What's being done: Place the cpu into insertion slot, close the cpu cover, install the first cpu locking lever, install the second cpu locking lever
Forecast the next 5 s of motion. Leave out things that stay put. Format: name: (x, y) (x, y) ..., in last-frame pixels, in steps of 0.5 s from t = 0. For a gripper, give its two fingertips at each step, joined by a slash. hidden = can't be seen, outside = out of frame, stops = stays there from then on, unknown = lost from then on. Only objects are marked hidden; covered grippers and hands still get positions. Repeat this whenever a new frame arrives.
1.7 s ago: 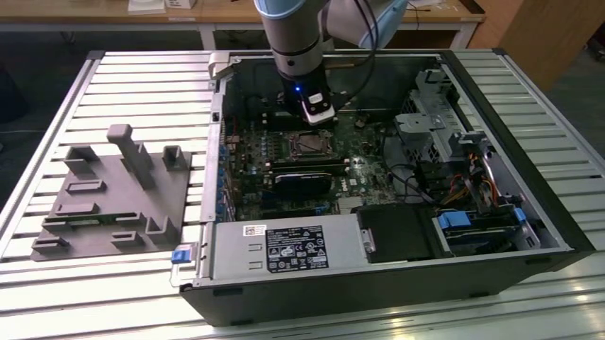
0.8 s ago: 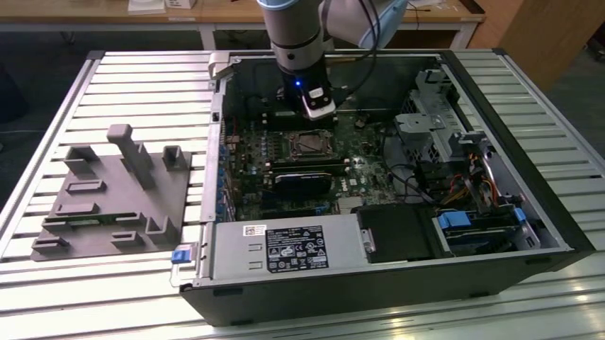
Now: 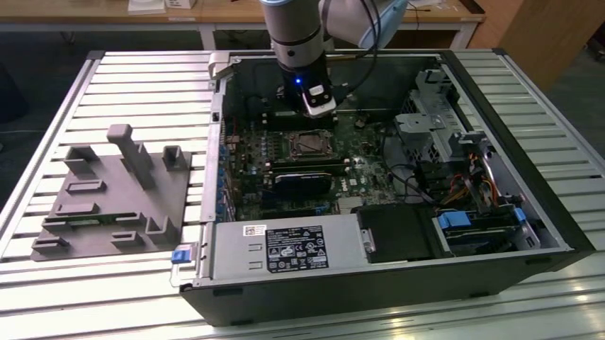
gripper: (316, 126)/(316, 126) (316, 127)/(316, 127) (315, 131)/(315, 131) (314, 133)/(314, 133) (313, 136)/(313, 136) (314, 138)/(313, 138) (314, 142)/(314, 142) (314, 145)/(314, 145) (314, 146)/(314, 146) (314, 145)/(314, 145) (315, 140)/(315, 140)

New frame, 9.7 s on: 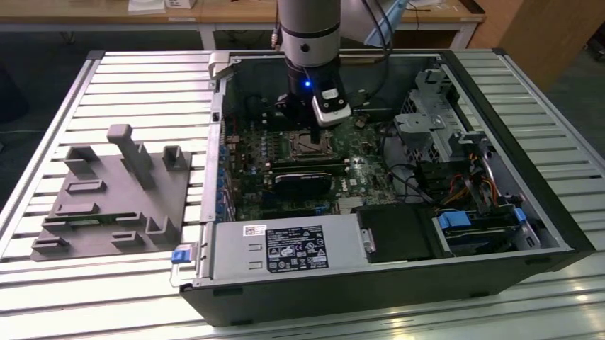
gripper: (317, 144)/(317, 144) (318, 146)/(317, 146) (317, 148)/(317, 148) (316, 149)/(316, 149) (315, 150)/(315, 149) (313, 151)/(313, 151) (311, 154)/(311, 154) (308, 157)/(307, 157) (305, 159)/(305, 159) stops

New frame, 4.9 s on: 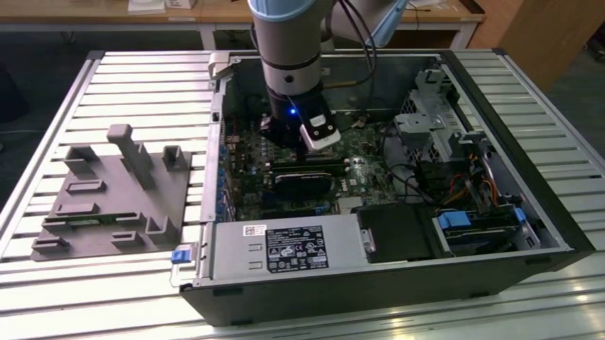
gripper: (303, 162)/(303, 162) (303, 161)/(303, 161) (304, 158)/(303, 158) (304, 155)/(304, 155) (304, 153)/(304, 153) stops

